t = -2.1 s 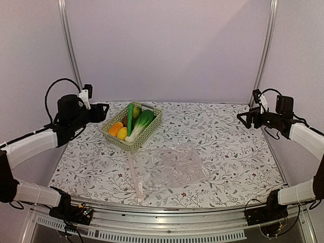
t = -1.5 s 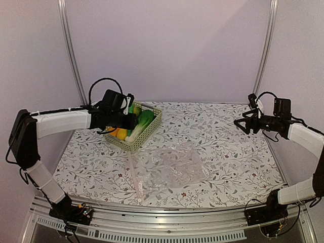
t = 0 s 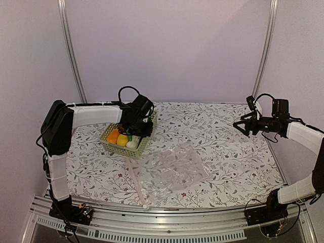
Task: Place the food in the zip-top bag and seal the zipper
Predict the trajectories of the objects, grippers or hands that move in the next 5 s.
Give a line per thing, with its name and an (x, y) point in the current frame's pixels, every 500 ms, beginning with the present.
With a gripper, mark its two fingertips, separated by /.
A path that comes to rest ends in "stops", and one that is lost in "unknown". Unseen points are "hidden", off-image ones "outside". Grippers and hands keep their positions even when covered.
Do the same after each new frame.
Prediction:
clear zip-top bag: (167, 172) (176, 179) (179, 181) (179, 181) (179, 181) (179, 181) (179, 181) (183, 181) (193, 180) (207, 172) (217, 155)
pale green perforated basket: (130, 133) (137, 138) (140, 139) stops
long light green gourd: (129, 126) (134, 130) stops
bok choy: (140, 131) (147, 135) (150, 136) stops
orange oblong fruit: (113, 137) (121, 143) hidden (124, 145) stops
yellow lemon: (123, 141) (131, 147) hidden (134, 149) (134, 149) (134, 149) (134, 149) (134, 149) (134, 149) (134, 149) hidden
brown potato: (123, 128) (129, 134) hidden (132, 136) stops
robot's left gripper: (147, 135)/(148, 135) (158, 141)/(164, 141) (144, 122)/(168, 126) (114, 161)/(137, 167) (117, 178)/(140, 182) (115, 186)/(133, 189) (117, 182)/(125, 180) (134, 182)/(141, 181) (147, 178)/(152, 178) (167, 172)/(167, 172) (187, 140)/(187, 140)
robot's right gripper: (234, 125)/(241, 118) (234, 124)/(241, 118) (235, 118)/(244, 111) (237, 119)/(244, 107) (234, 122)/(240, 112) (234, 123)/(238, 115) (233, 125)/(236, 117) (233, 125)/(236, 118) (232, 126)/(234, 119) (232, 126)/(234, 120) (227, 113)/(228, 105)

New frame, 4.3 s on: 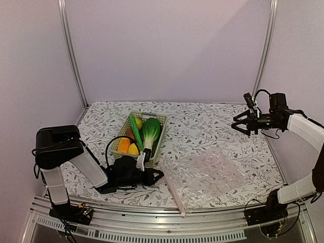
clear zip-top bag: (201, 178) (215, 162) (211, 141) (203, 131) (201, 129) (199, 126) (198, 124) (200, 119) (204, 112) (207, 110) (212, 110)
robot's left gripper: (162, 174)/(163, 174) (181, 157)/(181, 157) (187, 126)/(187, 126) (179, 121)/(179, 121) (178, 119)/(178, 119) (178, 119)/(178, 119) (178, 117)/(178, 117) (179, 122)/(179, 122) (184, 114)/(195, 109) (197, 115)/(207, 111) (196, 126)/(202, 123)
robot's right gripper: (232, 126)/(234, 119) (228, 124)/(230, 117) (224, 106)/(228, 99) (203, 117)/(208, 110) (190, 127)/(195, 118) (193, 125)/(198, 118) (195, 122)/(195, 122) (207, 105)/(207, 105) (212, 101)/(212, 101) (210, 103)/(210, 103) (221, 100)/(221, 100)

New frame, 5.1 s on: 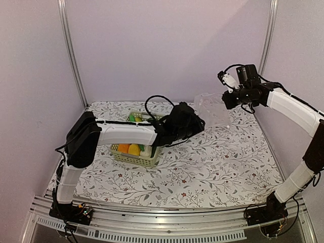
clear zip-top bag: (212, 110) (225, 108) (237, 112) (230, 121) (226, 124) (226, 124) (225, 123) (220, 116) (216, 117) stops
long light green gourd: (136, 132) (136, 132) (136, 132) (136, 132) (136, 132) (137, 132) (139, 129) (150, 110) (178, 97) (199, 90) (209, 94)
robot's left gripper: (197, 126)/(203, 122) (194, 116)/(212, 117) (158, 129)/(179, 132) (134, 137)/(151, 135) (124, 121)/(134, 117) (129, 119)/(136, 116) (132, 121)/(135, 120) (144, 92)/(147, 91) (175, 73)/(179, 74) (198, 71)/(202, 73) (205, 71)/(210, 73)
robot's right gripper: (223, 99)/(223, 99) (231, 102)/(231, 102) (238, 105)/(238, 105) (226, 119)/(226, 119) (223, 120)/(223, 120) (222, 120)/(222, 120) (222, 121)/(222, 121) (221, 110)/(221, 110) (217, 110)/(217, 110) (214, 114)/(214, 114) (214, 113)/(214, 113)

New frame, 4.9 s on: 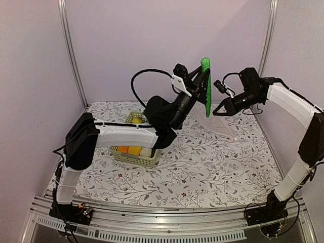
clear zip-top bag: (214, 119) (216, 116) (222, 109) (233, 97) (224, 113) (220, 118) (219, 119) (219, 120) (218, 119) (218, 117) (215, 118)
long light green gourd: (207, 87) (216, 113) (224, 124) (232, 115) (230, 123) (229, 127) (228, 129) (228, 130) (227, 129) (225, 127) (220, 129)
bok choy: (150, 136) (150, 136) (150, 136) (150, 136) (150, 136) (150, 136) (150, 136) (149, 137) (153, 123) (157, 106) (179, 93)
robot's left gripper: (204, 69)/(208, 71) (202, 82)/(216, 89) (192, 81)/(210, 89) (170, 99)/(189, 103) (144, 110)/(158, 108) (140, 115)/(156, 116) (144, 120)/(158, 120) (149, 126)/(159, 127) (151, 119)/(151, 119) (158, 84)/(158, 84) (184, 73)/(185, 73)
robot's right gripper: (214, 114)/(214, 114) (215, 106)/(215, 106) (221, 103)/(221, 103) (244, 86)/(244, 86) (224, 108)/(224, 108) (220, 111)/(220, 111) (219, 113)/(219, 113) (218, 115)/(218, 115) (218, 115)/(218, 115) (218, 111)/(218, 111) (216, 111)/(216, 111)

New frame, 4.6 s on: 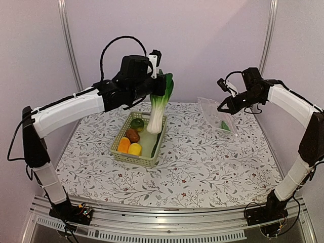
clear zip-top bag: (218, 117) (214, 119) (211, 120) (210, 121) (208, 121) (216, 117) (224, 99) (220, 114) (218, 116) stops
long light green gourd: (225, 127) (219, 129) (213, 132) (209, 135) (209, 136) (212, 132) (221, 113) (220, 125) (218, 126) stops
bok choy: (160, 102) (184, 90) (207, 78) (220, 86) (215, 107) (214, 130) (217, 109) (220, 122) (217, 123) (217, 125) (219, 126)
robot's left gripper: (163, 80)/(164, 80) (189, 72)/(190, 72) (207, 57)/(208, 57) (222, 73)/(222, 74) (211, 91)/(223, 98) (197, 84)/(220, 94) (180, 89)/(199, 91) (187, 109)/(198, 109) (178, 119)/(199, 119) (134, 112)/(156, 112) (137, 118)/(147, 117)
robot's right gripper: (218, 110)/(218, 110) (215, 111)/(215, 111) (213, 107)/(213, 107) (212, 107)/(212, 107) (214, 104)/(214, 104) (216, 98)/(216, 98) (231, 76)/(231, 76) (219, 103)/(219, 103) (217, 102)/(217, 102) (218, 102)/(218, 102) (221, 102)/(221, 102)

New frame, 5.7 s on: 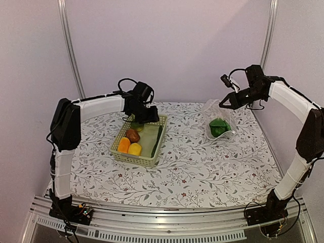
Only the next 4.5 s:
dark green cucumber: (157, 141) (157, 141) (157, 141) (157, 141) (154, 140) (152, 141) (151, 139) (146, 133) (162, 104) (200, 122)
robot's left gripper: (150, 122)/(158, 120) (144, 142)/(151, 142) (150, 149)/(157, 150) (149, 154)/(156, 154) (143, 152)/(149, 153) (144, 151)/(150, 152) (144, 154)/(147, 155) (139, 148)/(141, 149) (152, 121)/(153, 121) (190, 136)/(192, 136)
robot's right gripper: (220, 106)/(220, 106) (220, 106)/(220, 106) (220, 106)/(220, 106) (220, 106)/(220, 106) (220, 106)/(220, 106) (220, 106)/(220, 106) (220, 106)/(220, 106) (220, 106)/(220, 106) (220, 97)/(220, 97) (219, 100)/(219, 100)

